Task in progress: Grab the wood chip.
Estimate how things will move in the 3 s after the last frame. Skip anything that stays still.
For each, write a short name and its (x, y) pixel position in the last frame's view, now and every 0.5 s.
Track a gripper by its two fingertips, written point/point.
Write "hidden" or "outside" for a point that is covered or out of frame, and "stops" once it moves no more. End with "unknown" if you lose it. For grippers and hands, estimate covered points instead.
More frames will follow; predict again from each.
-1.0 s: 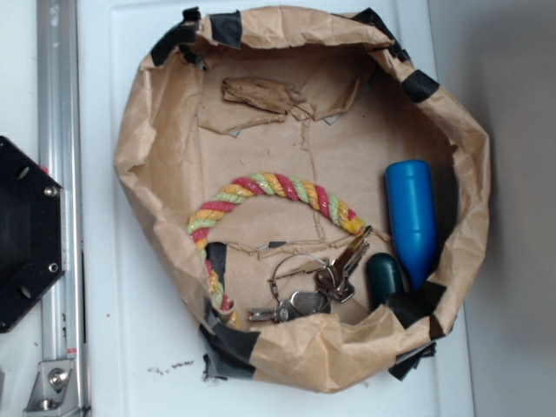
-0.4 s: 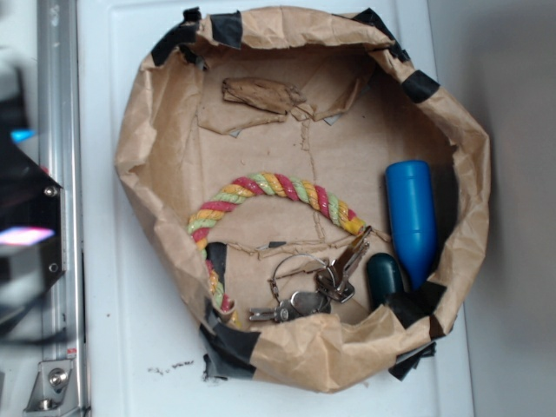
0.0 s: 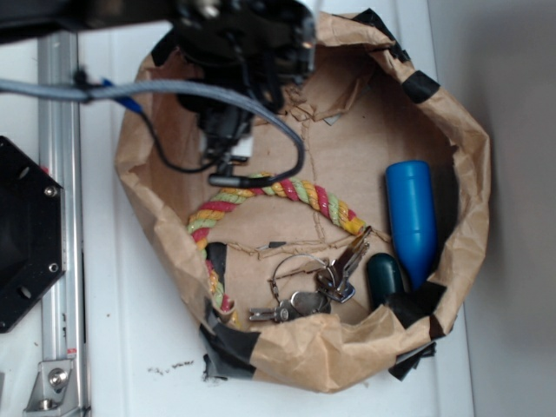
black robot gripper: (231, 146)/(250, 63) (237, 199)/(255, 116) (234, 176)/(256, 93) (233, 144)/(256, 60) (251, 143)/(271, 60) (265, 148)/(283, 65) (265, 149)/(281, 68)

